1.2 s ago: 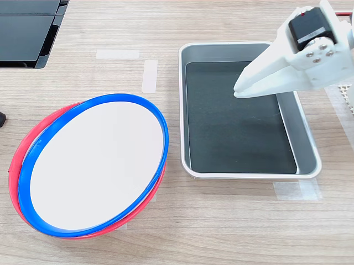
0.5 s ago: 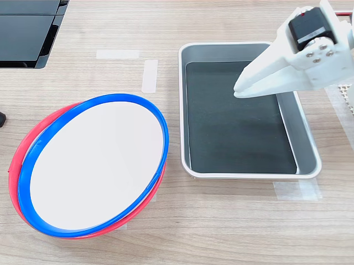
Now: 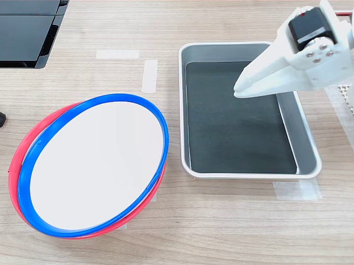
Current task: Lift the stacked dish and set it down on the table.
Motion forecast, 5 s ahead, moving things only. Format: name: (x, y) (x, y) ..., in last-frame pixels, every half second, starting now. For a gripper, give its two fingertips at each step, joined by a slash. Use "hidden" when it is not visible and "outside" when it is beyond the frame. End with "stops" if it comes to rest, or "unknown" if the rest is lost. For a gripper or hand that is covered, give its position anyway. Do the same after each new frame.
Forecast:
blue-rimmed white bowl: (93, 165) (93, 165) (93, 166) (93, 167) (95, 148) (100, 102) (104, 55) (108, 31) (110, 42) (112, 54) (113, 56)
white robot gripper: (235, 89)/(235, 95) (212, 71)/(225, 81) (191, 84)/(206, 96) (170, 120)/(182, 129) (158, 124)/(167, 132) (158, 81)/(166, 89) (158, 38)/(165, 46) (158, 18)/(166, 27) (157, 33)/(168, 42) (157, 48)/(169, 58) (166, 43)/(182, 47)

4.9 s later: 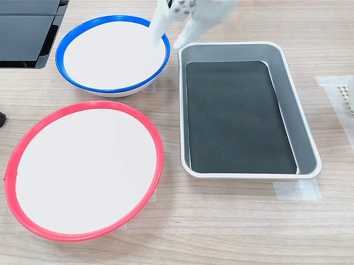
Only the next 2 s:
white robot gripper: (154, 44)/(174, 49) (212, 36)/(213, 43) (226, 78)/(226, 84) (233, 85)/(233, 91) (234, 87)/(234, 92)

